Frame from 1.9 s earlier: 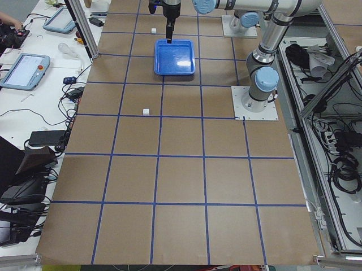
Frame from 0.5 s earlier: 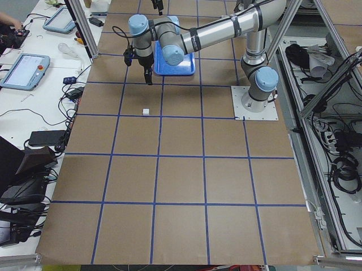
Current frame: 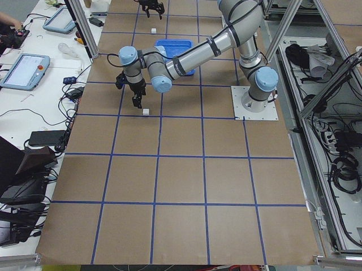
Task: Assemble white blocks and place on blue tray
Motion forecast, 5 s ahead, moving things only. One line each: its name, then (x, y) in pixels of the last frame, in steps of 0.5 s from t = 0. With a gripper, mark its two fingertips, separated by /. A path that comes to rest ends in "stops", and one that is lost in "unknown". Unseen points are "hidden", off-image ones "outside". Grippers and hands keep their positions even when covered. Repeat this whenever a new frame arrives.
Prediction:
white block: (146, 112) (146, 112) (146, 112) (147, 105) (148, 93) (149, 81) (156, 69) (165, 58) (171, 56) (175, 58) (174, 60)
robot's left gripper: (141, 108)/(144, 96) (142, 116)/(145, 104) (145, 119)/(148, 108) (146, 117)/(147, 110) (147, 111)/(147, 106) (150, 86)/(149, 82) (159, 69)/(156, 66) (167, 60)/(163, 59) (173, 57)/(169, 57) (177, 60)/(172, 60) (177, 62)/(172, 62)
robot's right gripper: (160, 20)/(149, 18) (155, 20)/(144, 19) (157, 22)/(145, 22) (160, 27)/(148, 26) (161, 30)/(149, 29) (160, 31)/(149, 30) (158, 32)/(150, 31) (156, 32)/(152, 31) (157, 27)/(152, 27) (172, 30)/(167, 29) (180, 40)/(175, 40)

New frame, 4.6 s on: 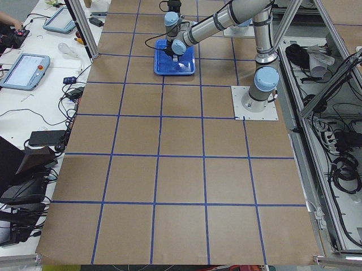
robot's left gripper: (177, 60)/(172, 60) (178, 63)/(171, 63) (178, 62)/(168, 61) (172, 65)/(164, 64) (164, 65)/(162, 65) (164, 65)/(164, 65) (166, 65)/(166, 65) stops
robot's right gripper: (175, 32)/(170, 32) (180, 43)/(175, 43) (180, 50)/(175, 50) (177, 53)/(172, 53) (175, 56)/(170, 56) (175, 58)/(170, 57) (175, 58)/(170, 58) (175, 60)/(170, 59) (175, 60)/(170, 60) (178, 59)/(167, 57) (176, 52)/(164, 49)

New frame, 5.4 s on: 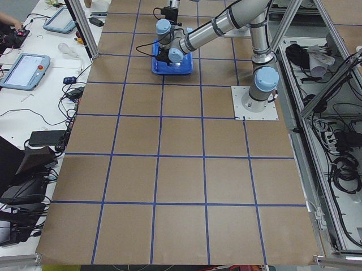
robot's left gripper: (168, 65)/(168, 65) (168, 66)/(168, 66) (169, 65)/(169, 65) (169, 65)/(169, 65) (170, 64)/(170, 64) (168, 62)/(168, 62) (163, 61)/(163, 61) (166, 63)/(161, 60) (171, 60)/(165, 51) (172, 60)/(171, 49) (175, 57)/(175, 45)
robot's right gripper: (174, 42)/(162, 39) (169, 22)/(156, 20) outside outside outside outside outside outside outside stops

